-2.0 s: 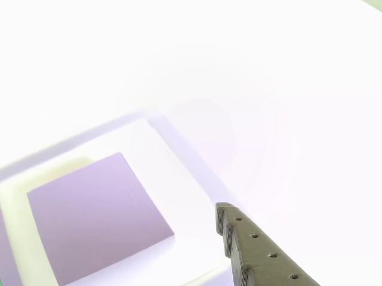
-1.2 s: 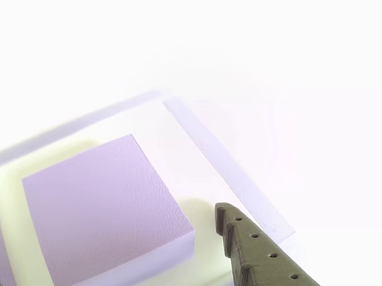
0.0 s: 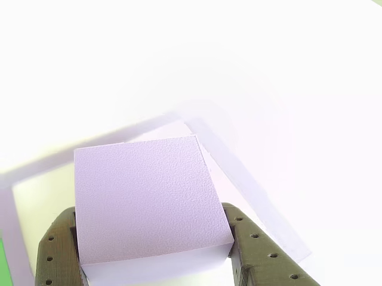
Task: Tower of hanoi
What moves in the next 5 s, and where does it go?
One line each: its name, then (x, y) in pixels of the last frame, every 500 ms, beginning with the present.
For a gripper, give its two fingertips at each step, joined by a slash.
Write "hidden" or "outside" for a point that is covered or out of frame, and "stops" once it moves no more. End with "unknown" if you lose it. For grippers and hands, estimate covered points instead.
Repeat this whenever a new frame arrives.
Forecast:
small blue cube: hidden hidden hidden hidden hidden (278, 219) (328, 237) hidden hidden hidden hidden
medium green block: hidden hidden hidden hidden hidden (273, 220) (316, 240) (378, 283) hidden hidden hidden

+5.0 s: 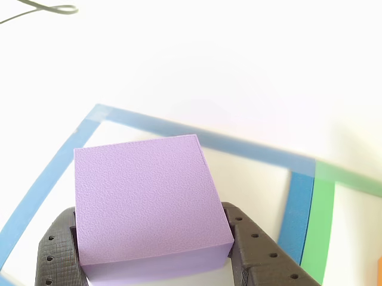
large purple block: (151, 211) (150, 218) (149, 223) hidden hidden (65, 178) (46, 198) (22, 224) (3, 245) (5, 244) (5, 250)
small blue cube: hidden hidden hidden hidden hidden (168, 167) (151, 184) (128, 205) (114, 224) (137, 220) (153, 226)
medium green block: hidden hidden hidden hidden hidden (169, 173) (154, 194) (135, 220) (122, 243) (144, 243) (159, 252)
black two-finger gripper: (75, 208)/(222, 204) (56, 211)/(222, 204) (40, 214)/(222, 204) (65, 211)/(222, 204) (120, 210)/(222, 204) (174, 208)/(222, 204) (145, 209)/(222, 204) (95, 210)/(222, 204) (55, 212)/(222, 204) (55, 212)/(222, 204) (78, 209)/(222, 204)

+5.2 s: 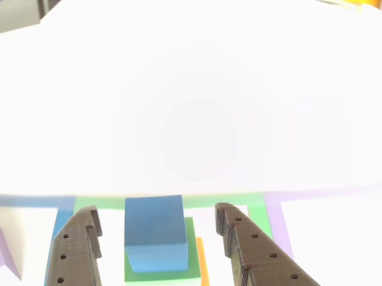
large purple block: (5, 256) (8, 240) (12, 245) (28, 269) (90, 212) (138, 163) (170, 175) (186, 252) (182, 267) (181, 263) (179, 259)
small blue cube: (156, 234) (182, 229) (187, 229) (187, 229) (187, 229) (187, 229) (187, 229) (187, 229) (187, 228) (186, 230) (185, 232)
medium green block: (162, 259) (185, 258) (195, 269) (199, 280) (219, 228) (250, 189) (296, 216) (365, 281) (379, 283) hidden hidden
black two-finger gripper: (93, 207)/(222, 204) (141, 205)/(222, 204) (151, 205)/(222, 204) (152, 205)/(222, 204) (152, 205)/(222, 204) (152, 205)/(222, 204) (152, 205)/(222, 204) (152, 205)/(222, 204) (152, 205)/(222, 204) (144, 205)/(222, 204) (136, 205)/(222, 204)

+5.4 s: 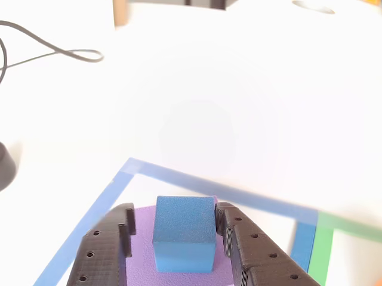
large purple block: (178, 256) (142, 248) (106, 240) (73, 212) (39, 184) (8, 216) hidden (1, 235) hidden hidden (2, 250)
small blue cube: (184, 234) (145, 236) (106, 237) (70, 209) (35, 181) hidden hidden hidden hidden hidden hidden
medium green block: hidden hidden hidden hidden (135, 160) (101, 192) (105, 214) (127, 209) (140, 232) (147, 226) (164, 230)
black two-finger gripper: (130, 204)/(222, 204) (158, 206)/(222, 204) (186, 207)/(222, 204) (161, 207)/(222, 204) (136, 206)/(222, 204) (51, 214)/(222, 204) (29, 217)/(222, 204) (29, 217)/(222, 204) (29, 217)/(222, 204) (38, 214)/(222, 204) (84, 207)/(222, 204)

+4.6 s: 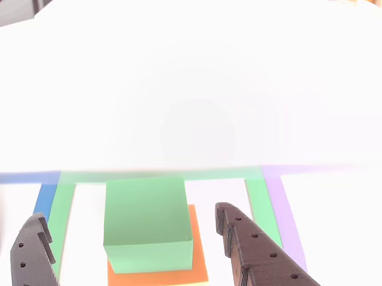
large purple block: hidden (2, 250) (3, 247) (10, 258) (34, 247) (47, 214) (25, 218) hidden hidden hidden hidden
small blue cube: hidden hidden hidden hidden (27, 246) (43, 213) (21, 217) hidden hidden hidden hidden
medium green block: (148, 225) (168, 231) (175, 229) stops
black two-finger gripper: (40, 214)/(222, 204) (95, 206)/(222, 204) (128, 204)/(222, 204) stops

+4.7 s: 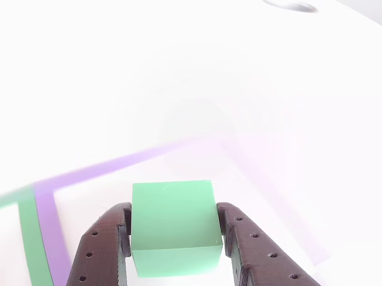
large purple block: hidden hidden hidden hidden (26, 209) (117, 114) (168, 99) (135, 170) (127, 231) (139, 237) (151, 243)
small blue cube: hidden hidden hidden hidden (19, 209) (116, 111) (170, 97) (135, 164) (124, 218) (138, 219) (151, 220)
medium green block: (175, 229) (175, 229) (205, 216) (234, 204) (263, 191) (329, 161) (362, 184) hidden hidden hidden hidden
black two-finger gripper: (128, 204)/(222, 204) (128, 204)/(222, 204) (147, 205)/(222, 204) (167, 207)/(222, 204) (186, 208)/(222, 204) (186, 208)/(222, 204) (183, 207)/(222, 204) (66, 210)/(222, 204) (48, 213)/(222, 204) stops

